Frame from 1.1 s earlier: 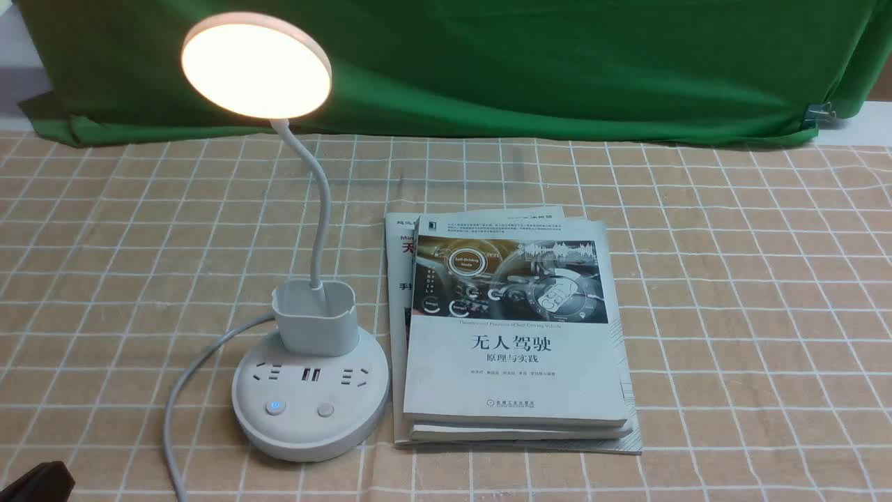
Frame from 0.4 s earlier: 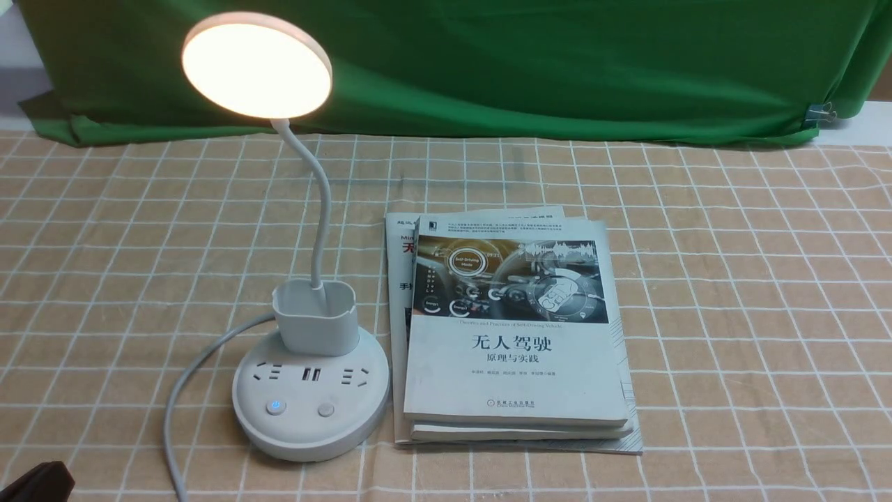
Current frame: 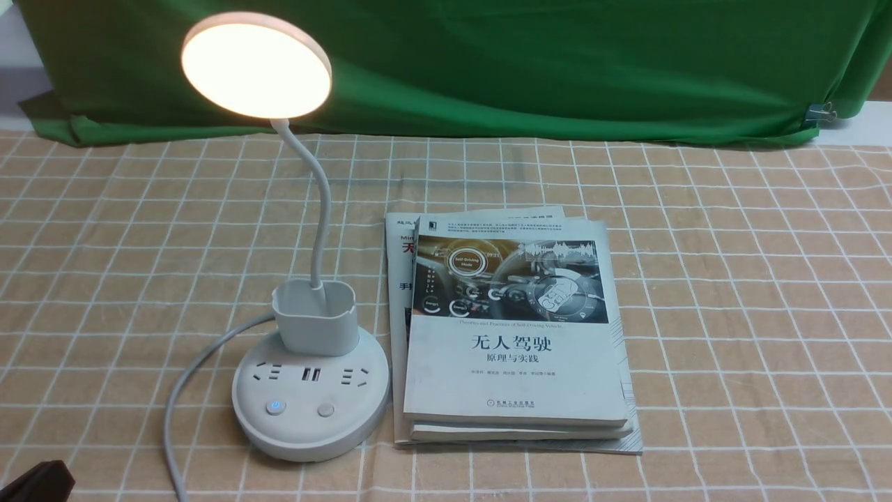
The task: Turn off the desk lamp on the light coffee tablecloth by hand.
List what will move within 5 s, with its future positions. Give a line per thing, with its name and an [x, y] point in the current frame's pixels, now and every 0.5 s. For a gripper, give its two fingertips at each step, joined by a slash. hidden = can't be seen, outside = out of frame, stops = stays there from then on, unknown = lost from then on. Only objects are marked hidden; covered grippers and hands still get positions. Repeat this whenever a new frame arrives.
robot's left gripper: [43, 485]/[44, 485] [5, 416]/[5, 416] [97, 421]/[98, 421] [149, 469]/[150, 469] [316, 426]/[317, 426] [326, 416]/[327, 416] [334, 418]/[335, 419] [332, 395]/[333, 395] [334, 420]/[335, 420] [330, 383]/[330, 383] [331, 425]/[332, 426]

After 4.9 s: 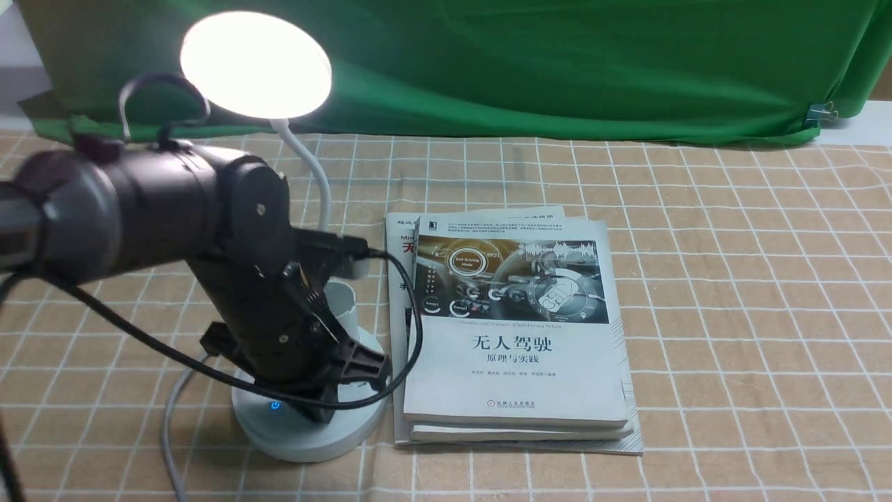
robot's left gripper: [330, 421]/[332, 422] [330, 397]/[332, 398] [271, 346]/[273, 347] [144, 389]/[146, 389] [150, 428]/[152, 429] [144, 423]/[146, 424] [12, 427]/[15, 428] [8, 482]/[11, 482] stops

